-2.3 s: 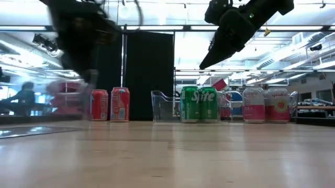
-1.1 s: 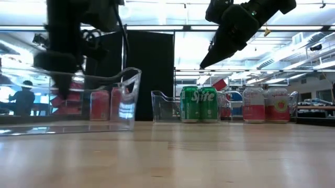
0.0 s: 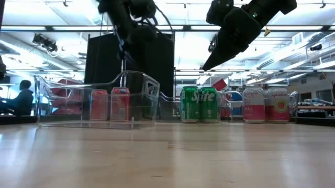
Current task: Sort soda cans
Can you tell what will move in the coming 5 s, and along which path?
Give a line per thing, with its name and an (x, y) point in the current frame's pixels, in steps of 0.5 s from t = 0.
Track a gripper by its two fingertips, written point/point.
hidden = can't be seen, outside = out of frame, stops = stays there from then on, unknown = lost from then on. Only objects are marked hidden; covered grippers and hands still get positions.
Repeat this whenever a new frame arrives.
robot's left gripper: (146, 73)/(146, 73) (124, 61)/(124, 61) (120, 76)/(125, 74) (118, 90)/(124, 89) (119, 86)/(125, 84) (115, 93)/(121, 92) (122, 95)/(127, 93) (126, 81)/(129, 80) (129, 69)/(130, 68) (124, 69)/(126, 69) (124, 79)/(130, 77)

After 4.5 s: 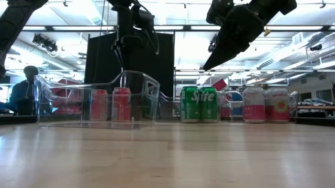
red soda can: (122, 104) (122, 104) (122, 104) (121, 104) (122, 104) (124, 104) (127, 100) (131, 81) (132, 62) (134, 68) (140, 88)
robot's left gripper: (124, 69)/(126, 69) (125, 78)/(130, 76) (122, 87)/(128, 84) (117, 97)/(123, 95) (118, 97)/(124, 95) (121, 97)/(126, 96) (124, 86)/(128, 84) (127, 71)/(130, 68) (130, 43)/(130, 36) (128, 55)/(124, 48) (134, 74)/(129, 70)

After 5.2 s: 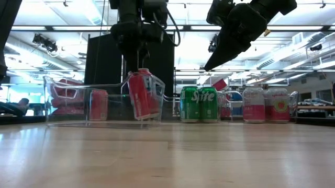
clear plastic bin: (105, 102) (109, 103) (109, 103) (109, 103) (108, 103) (103, 103) (93, 103) stops
red soda can: (144, 95) (146, 99) (148, 100) (148, 100) (148, 100) (143, 100) (134, 100) stops
robot's left gripper: (140, 77)/(136, 74) (144, 84)/(141, 81) (150, 82)/(147, 79) (144, 72)/(140, 67) (139, 60)/(138, 58) (125, 58)/(125, 58) (100, 68)/(100, 68) (97, 69)/(97, 69) (96, 70)/(98, 70) (91, 82)/(97, 85) (95, 89)/(102, 91)
robot's right gripper: (206, 70)/(206, 70) (204, 68)/(204, 68) (203, 67)/(203, 67) (185, 66)/(185, 66) (169, 93)/(169, 93) (161, 91)/(161, 91) (153, 90)/(153, 90) (159, 92)/(159, 92) (159, 94)/(160, 94) (158, 93)/(159, 94) (160, 96)/(160, 96)

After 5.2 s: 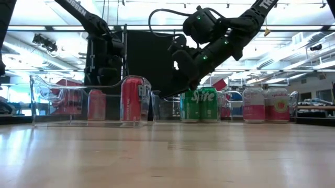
clear plastic bin: (91, 103) (91, 103) (91, 103) (91, 103) (91, 103) (91, 103) (91, 103) (91, 103) (93, 103) (97, 103) (99, 103)
red soda can: (97, 105) (96, 105) (96, 105) (97, 105) (100, 100) (107, 87) (110, 70) (108, 69) (110, 86) (114, 97) (116, 100)
robot's left gripper: (97, 92)/(104, 94) (98, 89)/(104, 91) (94, 89)/(102, 91) (94, 95)/(102, 96) (94, 100)/(98, 101) (105, 82)/(108, 81) (106, 63)/(105, 60) (107, 68)/(101, 64) (112, 80)/(105, 78) (118, 92)/(110, 92) (118, 94)/(108, 96)

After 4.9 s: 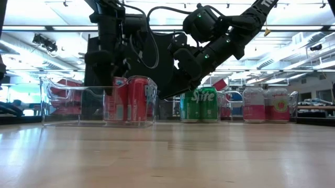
red Fanta can: hidden hidden hidden hidden hidden hidden hidden hidden hidden (253, 43) (202, 44)
robot's left gripper: (118, 94)/(110, 95) (114, 89)/(104, 90) (113, 74)/(106, 73) (120, 63)/(114, 53) (133, 47)/(123, 26) (147, 40)/(141, 26) (146, 39)/(143, 30) (145, 42)/(142, 34) (144, 44)/(140, 36) (133, 52)/(128, 45) (119, 43)/(115, 36)
robot's right gripper: (159, 96)/(160, 97) (159, 96)/(160, 97) (155, 91)/(156, 91) (154, 85)/(154, 85) (165, 75)/(165, 75) (239, 37)/(239, 37) outside/(330, 63) outside outside (329, 44)/(310, 53) (207, 31)/(203, 37)

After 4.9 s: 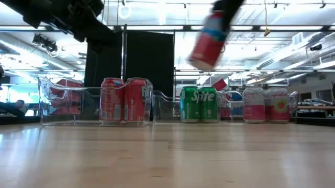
clear plastic bin: (96, 103) (96, 103) (98, 103) (128, 102) (131, 102) stops
red soda can: (136, 101) (136, 101) (138, 101) (153, 101) stops
red soda can: (113, 100) (113, 100) (115, 100) (129, 100) stops
red Fanta can: (210, 41) (169, 55) (146, 69) (171, 77) (171, 98) (168, 99) stops
robot's left gripper: (122, 44)/(118, 37) (109, 37)/(106, 31) (108, 38)/(105, 32) (107, 39)/(104, 33) (107, 39)/(104, 33) (107, 39)/(104, 33) (107, 40)/(104, 34) stops
robot's right gripper: (226, 32)/(220, 38) (162, 31)/(161, 36) (157, 61)/(156, 62) (181, 67)/(177, 70) (179, 88)/(177, 88) (177, 89)/(174, 89) (185, 48)/(183, 52) (215, 37)/(215, 37) (319, 6)/(318, 7) outside outside

